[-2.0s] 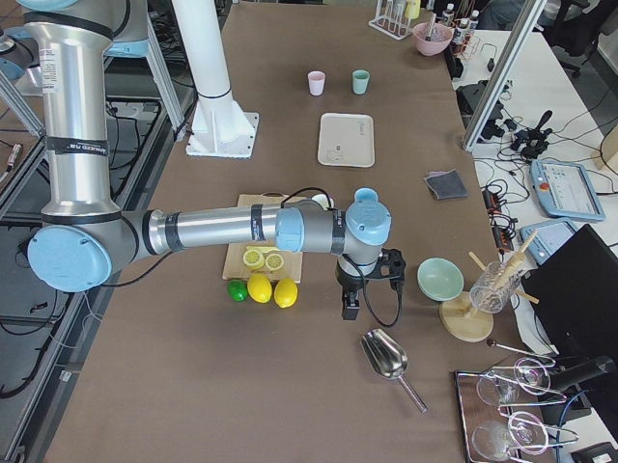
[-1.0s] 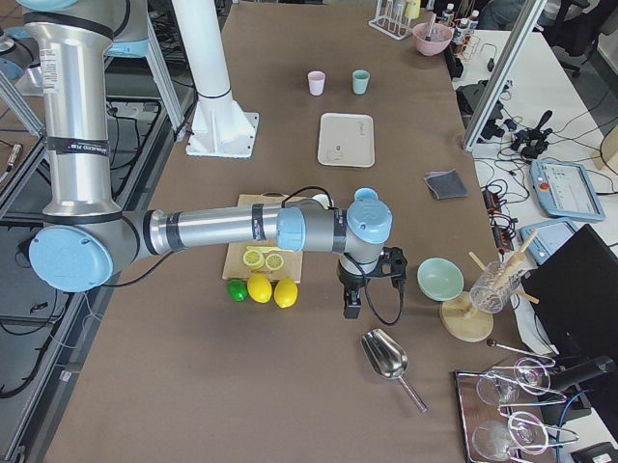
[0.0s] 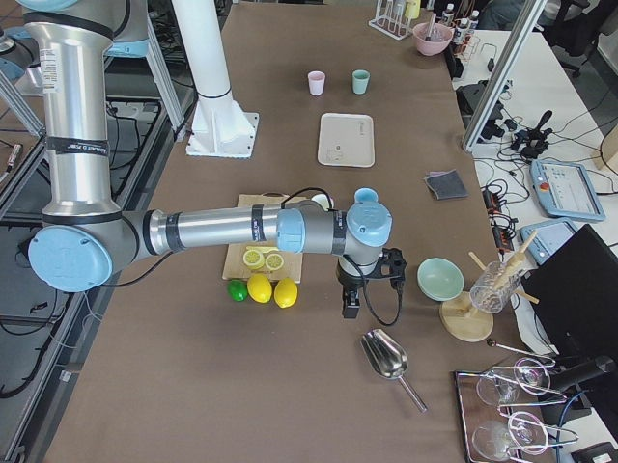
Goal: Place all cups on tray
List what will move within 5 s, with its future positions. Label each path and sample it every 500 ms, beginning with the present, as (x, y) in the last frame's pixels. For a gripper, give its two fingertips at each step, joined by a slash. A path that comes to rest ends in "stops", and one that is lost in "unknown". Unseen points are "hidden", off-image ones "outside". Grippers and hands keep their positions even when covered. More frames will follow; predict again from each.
robot's left gripper: outside outside outside outside outside outside/(358, 3) (362, 16)/(360, 21) (349, 39)/(348, 44) (327, 56)/(325, 63) (318, 66)/(316, 73) (317, 75)/(317, 77)
robot's right gripper: (345, 279)/(346, 312) (344, 282)/(345, 315) (347, 278)/(349, 311) (348, 273)/(349, 306) (356, 269)/(360, 301) (356, 268)/(359, 300) (357, 251)/(359, 282) (357, 235)/(358, 265) (356, 216)/(356, 244) (360, 205)/(360, 232) (359, 207)/(359, 233)

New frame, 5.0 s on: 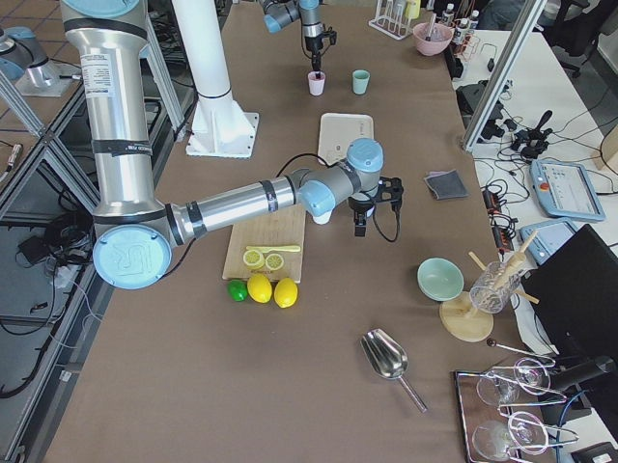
pink cup: (316, 83) (322, 83) (328, 84) (333, 85) (334, 95) (334, 105) (335, 111) (336, 113) (335, 113) hidden hidden
cream white cup: (322, 209) (322, 209) (322, 209) (322, 209) (322, 209) (322, 209) (321, 209) (324, 204) (331, 195) (334, 180) (336, 163)
robot's left gripper: (317, 75)/(317, 77) (319, 73)/(319, 73) (330, 76)/(330, 76) (333, 77)/(333, 78) (337, 84)/(337, 85) (333, 99)/(333, 99) (335, 104)/(335, 105) (335, 105)/(335, 105) (335, 103)/(335, 109) (340, 90)/(339, 100) (358, 60)/(355, 70)
robot's right gripper: (359, 207)/(359, 233) (355, 206)/(355, 231) (345, 201)/(345, 225) (330, 204)/(330, 227) (320, 204)/(322, 226) (320, 204)/(321, 227) (320, 204)/(321, 226) (322, 210)/(323, 218) (332, 203)/(332, 203) (346, 177)/(346, 178) (348, 152)/(348, 153)

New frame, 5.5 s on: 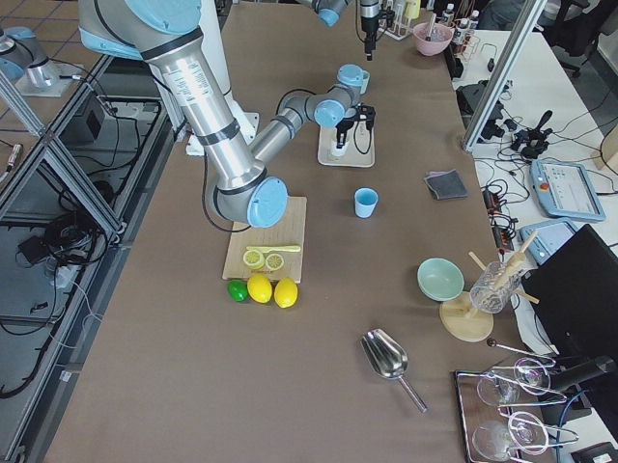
green cup: (360, 82) (360, 82) (360, 82) (360, 82) (360, 82) (365, 81) (369, 80) (371, 81) (365, 91) (361, 97) (355, 107)
blue cup: (365, 203) (365, 203) (365, 203) (365, 203) (365, 203) (365, 203) (365, 203) (365, 203) (365, 202) (365, 198) (374, 179)
robot's left gripper: (372, 48)/(368, 59) (376, 58)/(373, 68) (374, 59)/(371, 68) (365, 67)/(362, 76) (360, 76)/(359, 79) (367, 74)/(367, 75) (373, 73)/(373, 73) (371, 75)/(371, 75) (363, 86)/(363, 87) (359, 92)/(359, 92) (353, 101)/(353, 102)
robot's right gripper: (339, 147)/(338, 147) (334, 147)/(334, 148) (338, 143)/(338, 150) (356, 132)/(352, 150) (374, 137)/(371, 157) (383, 175)/(384, 198) (380, 200)/(380, 222) (367, 195)/(366, 216) (362, 205)/(362, 225) (365, 202)/(365, 206) (374, 186)/(374, 186)

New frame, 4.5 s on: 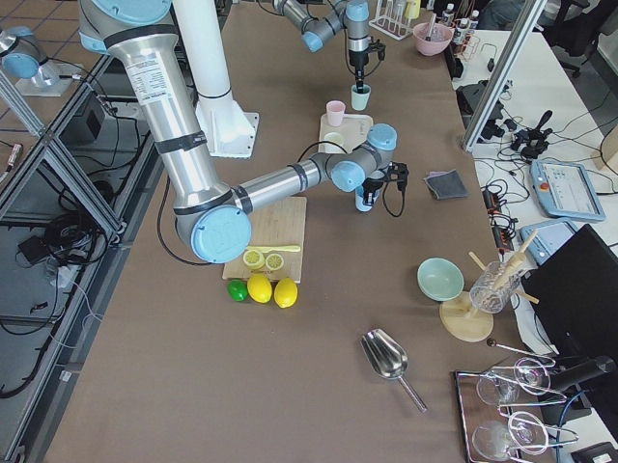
green cup: (360, 97) (354, 108) hidden hidden hidden hidden hidden (358, 117) stops
blue cup: (365, 198) (374, 177) (370, 162) (364, 147) (361, 142) (360, 144) stops
robot's left gripper: (359, 92)/(359, 93) (353, 102)/(353, 103) (356, 110)/(356, 111) (362, 102)/(362, 109) (377, 69)/(374, 79) (385, 49)/(382, 60) (388, 44)/(384, 55) (391, 35)/(388, 45) (391, 17)/(385, 28) outside/(375, 8) outside
robot's right gripper: (365, 202)/(365, 205) (375, 183)/(375, 184) (376, 164)/(376, 165) (364, 149)/(364, 149) (357, 143)/(357, 144) (357, 152)/(357, 153) (369, 137)/(368, 149) (390, 134)/(388, 155) (398, 175)/(397, 198) (389, 222)/(390, 249) (363, 276)/(367, 309)

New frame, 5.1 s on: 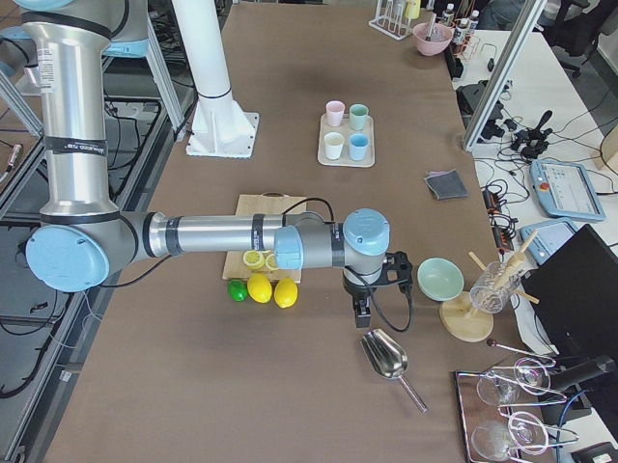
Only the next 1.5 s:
robot's right gripper: (356, 286)/(360, 320) (347, 298)/(350, 334) (351, 296)/(354, 332) (352, 296)/(354, 332)

